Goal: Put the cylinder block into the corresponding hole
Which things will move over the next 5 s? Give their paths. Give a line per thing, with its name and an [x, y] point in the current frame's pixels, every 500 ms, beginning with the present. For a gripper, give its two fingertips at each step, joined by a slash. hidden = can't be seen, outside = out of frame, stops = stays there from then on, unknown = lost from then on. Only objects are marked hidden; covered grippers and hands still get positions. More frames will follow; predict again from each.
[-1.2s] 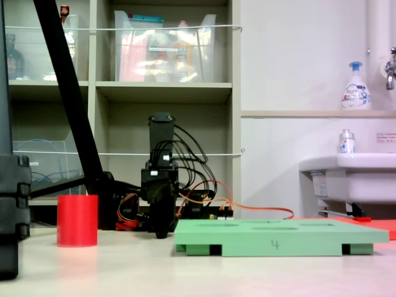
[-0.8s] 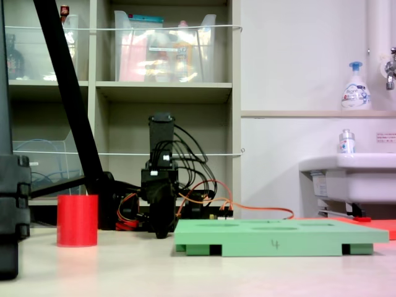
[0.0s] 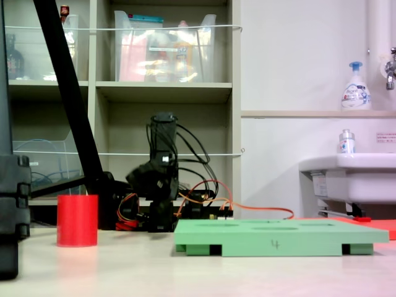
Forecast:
red cylinder block: [77, 221] [77, 221] [77, 221] [77, 221] [77, 221] [75, 220] [75, 220] [130, 179] [200, 155] [253, 179] [269, 199]
gripper: [150, 255]/[160, 226] [135, 228]/[160, 196] [115, 236]/[146, 193] [98, 251]/[126, 208] [79, 265]/[105, 221] [66, 263]/[86, 227] [69, 262]/[88, 229] [97, 214]/[123, 178] [193, 193]/[224, 156] [241, 221]/[272, 184] [257, 240]/[289, 202]

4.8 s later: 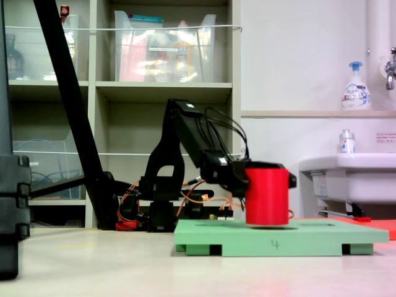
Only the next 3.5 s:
red cylinder block: [267, 197] [272, 201] [273, 216] [272, 223] stops
gripper: [254, 238]/[286, 200] [258, 243]/[290, 205] [257, 262]/[291, 224] [244, 244]/[283, 197] [207, 195]/[219, 162] [176, 253]/[178, 237] [173, 265]/[175, 249] [169, 266]/[170, 249]

